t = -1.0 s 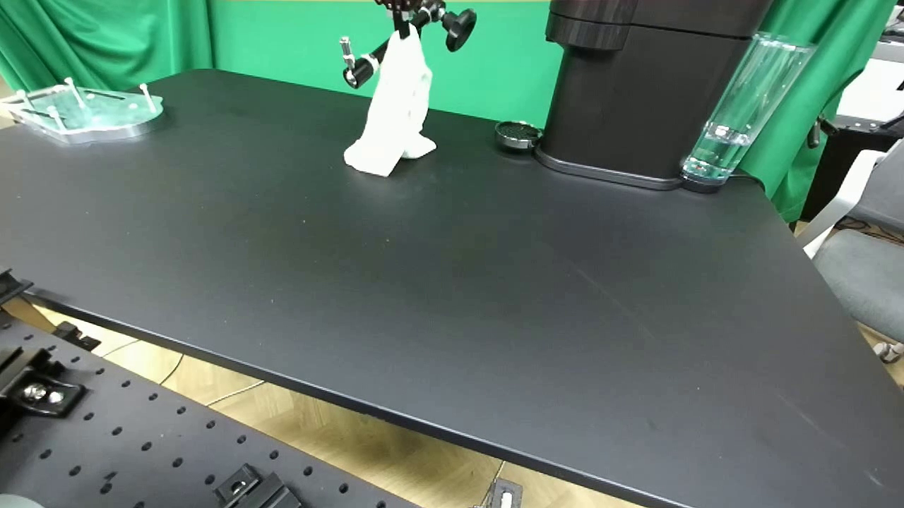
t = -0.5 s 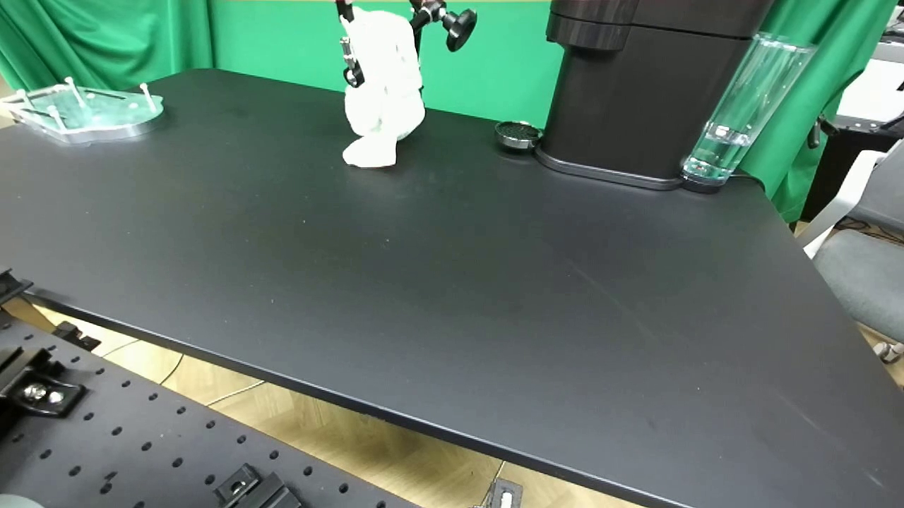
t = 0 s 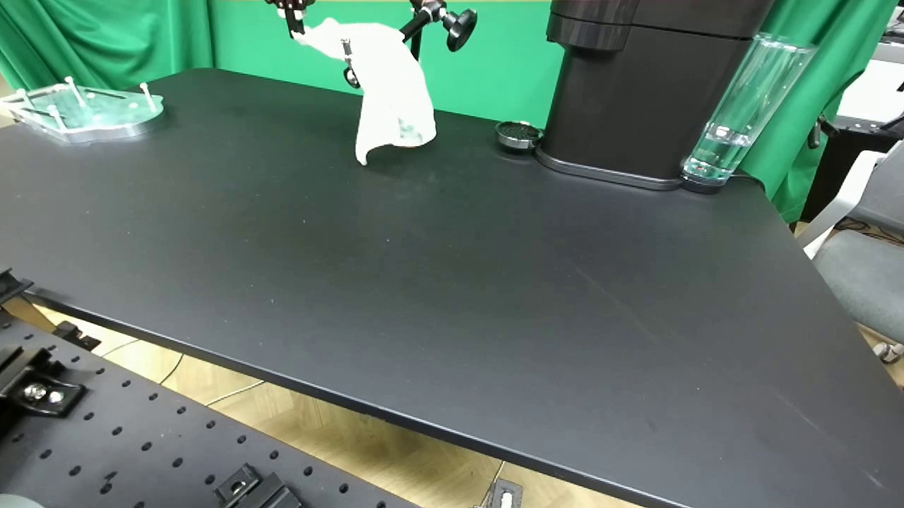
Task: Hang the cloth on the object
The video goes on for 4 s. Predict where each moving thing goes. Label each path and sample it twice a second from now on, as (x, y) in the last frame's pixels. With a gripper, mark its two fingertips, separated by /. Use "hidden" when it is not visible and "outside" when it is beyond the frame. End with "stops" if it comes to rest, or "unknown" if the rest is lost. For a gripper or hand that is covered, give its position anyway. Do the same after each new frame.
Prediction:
white cloth: (383, 80) (378, 84) (374, 87) (374, 88) (373, 89) (372, 91) stops
gripper: (299, 40)/(298, 40) (296, 61)/(295, 61) (298, 82)/(298, 81) (301, 88)/(300, 88) (302, 96)/(301, 96) (300, 108)/(294, 108) (309, 103)/(276, 104) (311, 75)/(259, 81) (312, 48)/(260, 56)

